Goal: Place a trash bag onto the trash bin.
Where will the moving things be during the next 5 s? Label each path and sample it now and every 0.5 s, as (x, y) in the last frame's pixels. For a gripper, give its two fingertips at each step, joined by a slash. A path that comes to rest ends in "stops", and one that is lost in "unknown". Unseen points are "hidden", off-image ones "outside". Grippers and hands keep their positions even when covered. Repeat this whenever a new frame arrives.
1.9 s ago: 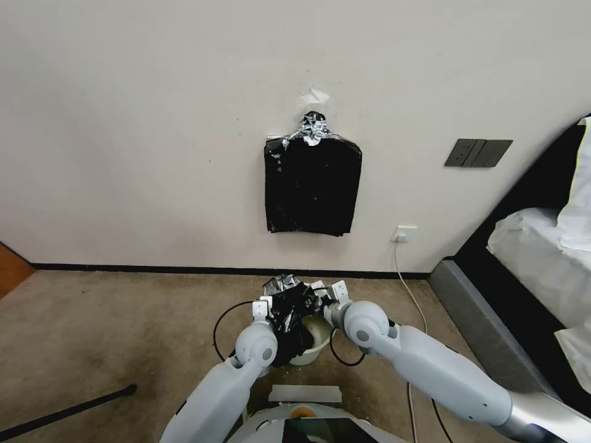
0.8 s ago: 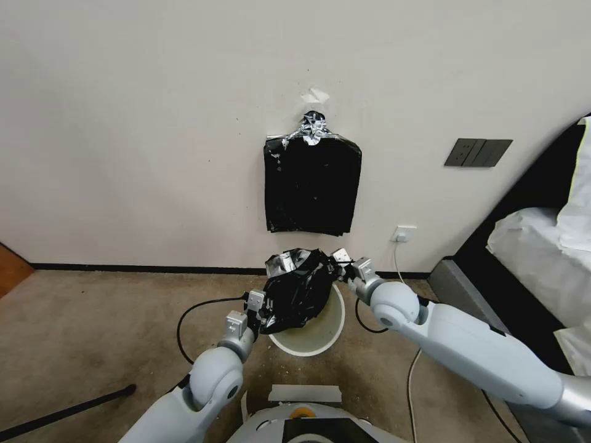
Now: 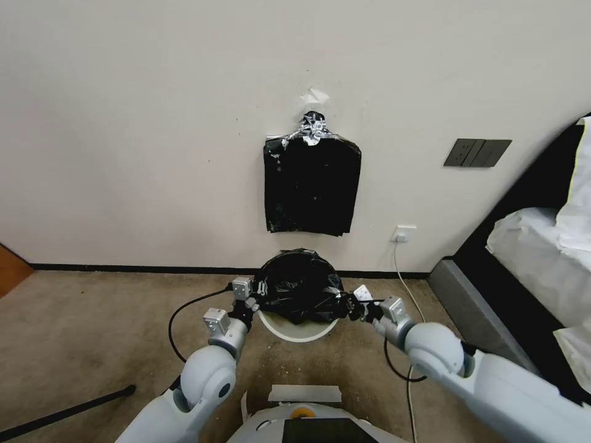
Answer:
black trash bag: (298, 287) (295, 289) (290, 291) (298, 301) (300, 303) (299, 304) (296, 306) (292, 302) (287, 298) (282, 294) (291, 298)
white round trash bin: (297, 301) (293, 301) (289, 301) (296, 312) (299, 314) (296, 309) (292, 303) (289, 301) (287, 299) (281, 295) (291, 299)
robot's left gripper: (266, 270)/(266, 270) (258, 280)/(259, 280) (255, 280)/(255, 280) (266, 287)/(267, 287) (268, 287)/(268, 287) (262, 285)/(263, 285) (262, 289)/(263, 289) (264, 295)/(265, 295) (252, 287)/(253, 287) (245, 283)/(246, 283) (258, 286)/(258, 286)
robot's right gripper: (335, 295)/(335, 295) (345, 291)/(334, 296) (346, 282)/(320, 302) (327, 288)/(309, 310) (321, 304)/(316, 311) (305, 329)/(305, 329) (309, 362)/(309, 363) (319, 351)/(319, 351) (327, 338)/(320, 350) (326, 322)/(314, 333) (308, 309)/(308, 309)

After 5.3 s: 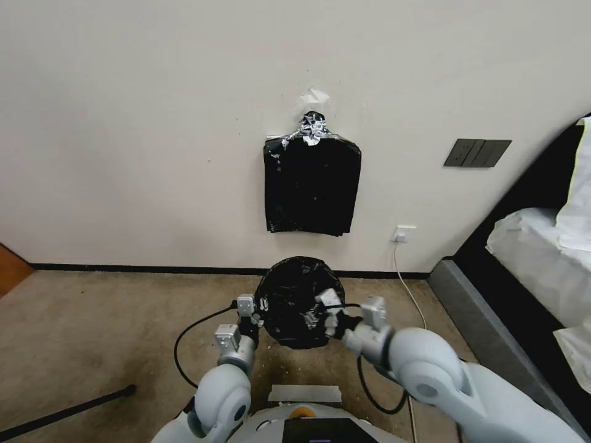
black trash bag: (299, 302) (300, 303) (302, 303) (304, 304) (306, 306) (307, 308) (309, 310) (311, 311) (313, 313) (310, 314) (304, 322)
white round trash bin: (299, 303) (300, 304) (302, 304) (304, 305) (306, 307) (307, 309) (308, 311) (310, 313) (311, 313) (309, 315) (303, 321)
robot's left gripper: (265, 288)/(265, 288) (265, 289)/(265, 289) (267, 289)/(267, 289) (268, 290)/(269, 290) (269, 291)/(270, 291) (271, 292)/(272, 292) (272, 293)/(273, 293) (273, 293)/(274, 293) (275, 294)/(275, 294) (274, 296)/(274, 296) (269, 318)/(270, 318)
robot's right gripper: (290, 309)/(290, 309) (285, 307)/(285, 307) (289, 304)/(289, 304) (291, 301)/(291, 301) (291, 301)/(291, 301) (295, 299)/(295, 299) (297, 300)/(297, 301) (300, 301)/(300, 301) (300, 303)/(300, 303) (301, 296)/(296, 299) (317, 301)/(297, 313)

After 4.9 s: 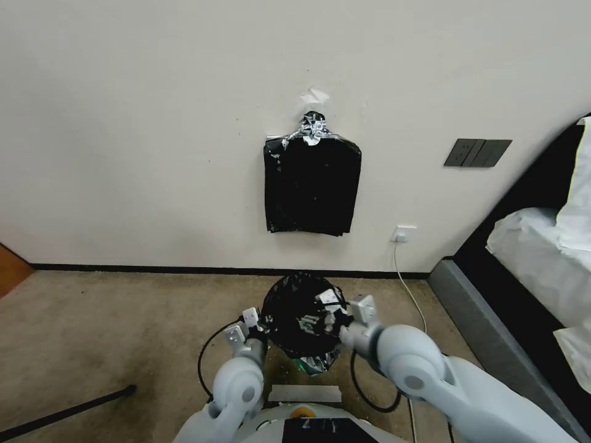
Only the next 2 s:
robot's left gripper: (270, 313)/(270, 313) (269, 324)/(269, 324) (257, 317)/(272, 313) (217, 299)/(250, 299) (198, 320)/(234, 319)
robot's right gripper: (310, 302)/(292, 313) (331, 306)/(304, 321) (339, 302)/(311, 313) (378, 298)/(347, 302) (391, 304)/(357, 306)

